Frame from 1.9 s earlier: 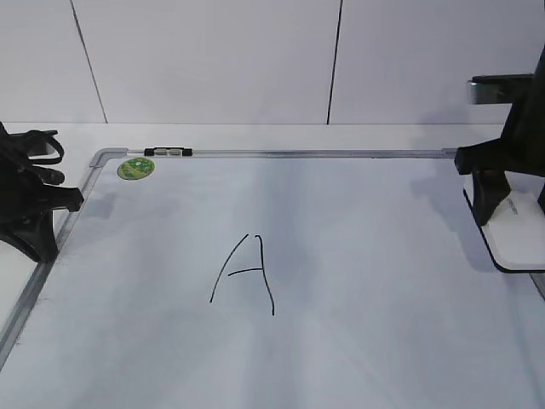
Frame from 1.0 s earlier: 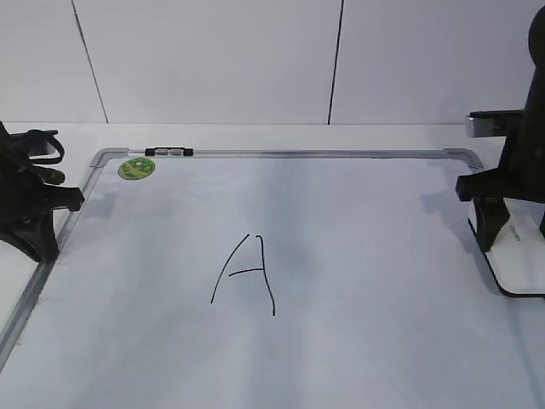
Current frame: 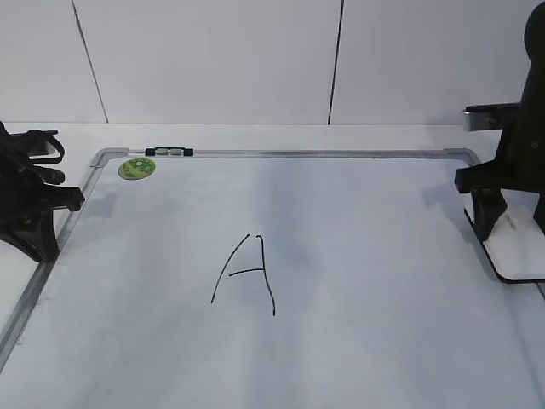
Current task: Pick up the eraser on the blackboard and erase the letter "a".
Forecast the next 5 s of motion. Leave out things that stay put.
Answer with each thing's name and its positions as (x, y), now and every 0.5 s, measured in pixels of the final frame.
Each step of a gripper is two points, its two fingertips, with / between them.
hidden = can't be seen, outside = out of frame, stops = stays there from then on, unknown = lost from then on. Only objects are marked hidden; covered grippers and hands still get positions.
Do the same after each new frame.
white whiteboard eraser: (510, 236) (508, 239) (506, 241) (506, 241) (504, 245) (502, 251) stops
robot's left gripper: (50, 259)/(53, 259) (50, 259)/(53, 258) (50, 259)/(53, 258) (50, 259)/(53, 258) (50, 259)/(53, 258) (50, 259)/(53, 258) (50, 259)/(53, 258) (50, 259)/(53, 258) (50, 259)/(54, 258) (49, 258)/(55, 257) (44, 231)/(61, 230)
robot's right gripper: (486, 242)/(536, 237) (486, 241)/(535, 237) (484, 247)/(533, 242) (484, 247)/(533, 242) (482, 250)/(532, 245) (477, 260)/(530, 254) (477, 260)/(530, 254) (476, 254)/(528, 248) (473, 237)/(526, 231) (467, 207)/(520, 203) (462, 206)/(514, 204)

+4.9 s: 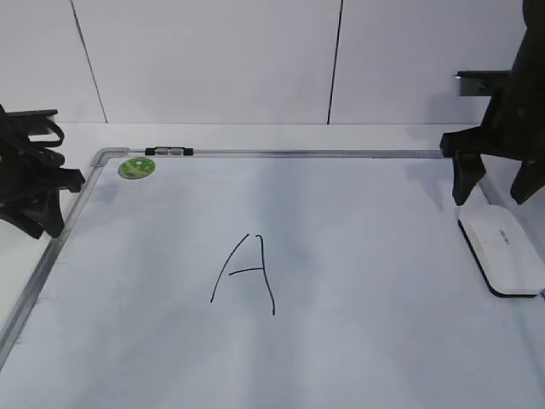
robot's left gripper: (46, 237)/(61, 236) (24, 176)/(45, 176) outside outside outside outside outside outside outside outside outside
robot's right gripper: (462, 206)/(514, 204) (462, 192)/(514, 190) (497, 119)/outside outside outside outside outside outside outside outside outside

